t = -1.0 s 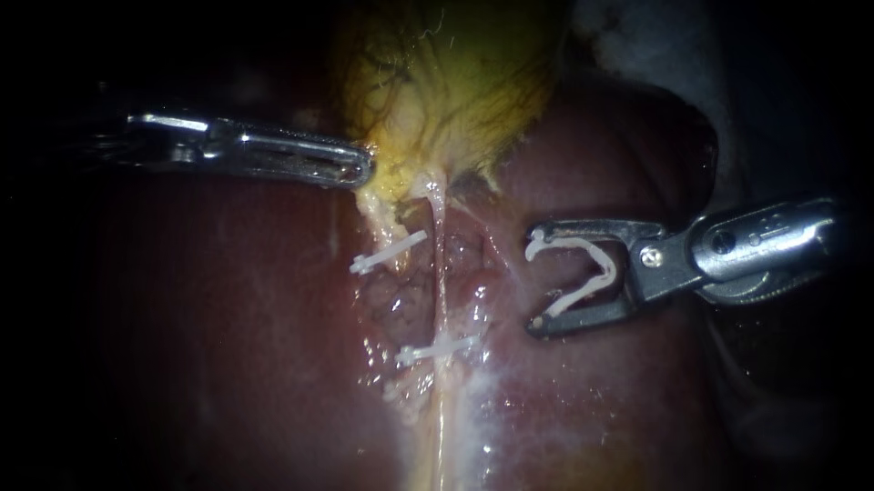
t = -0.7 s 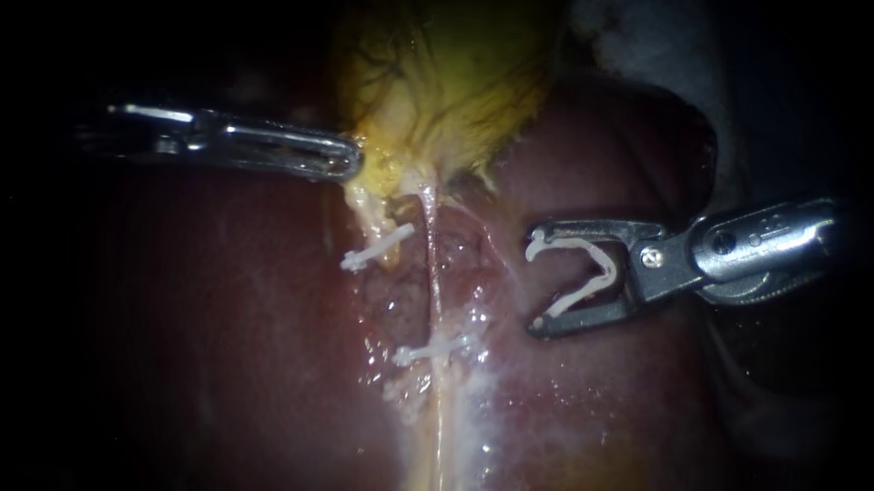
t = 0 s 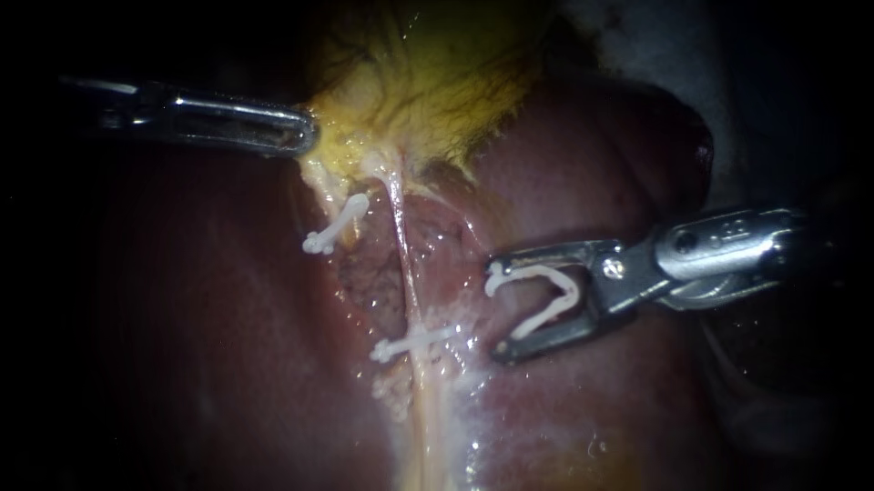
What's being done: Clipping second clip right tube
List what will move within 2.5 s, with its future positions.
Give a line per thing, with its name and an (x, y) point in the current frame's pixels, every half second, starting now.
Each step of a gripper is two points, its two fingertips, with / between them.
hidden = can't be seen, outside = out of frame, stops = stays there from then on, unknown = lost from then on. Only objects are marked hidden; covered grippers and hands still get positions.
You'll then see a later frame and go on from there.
white V-shaped surgical clip: (537, 297) (477, 291) (449, 293) (431, 304) (413, 314) (402, 321)
right gripper: (490, 265)/(496, 355) (438, 266)/(432, 342) (415, 274)/(404, 342) (393, 291)/(390, 350) (371, 309)/(376, 357) (358, 319)/(367, 361)

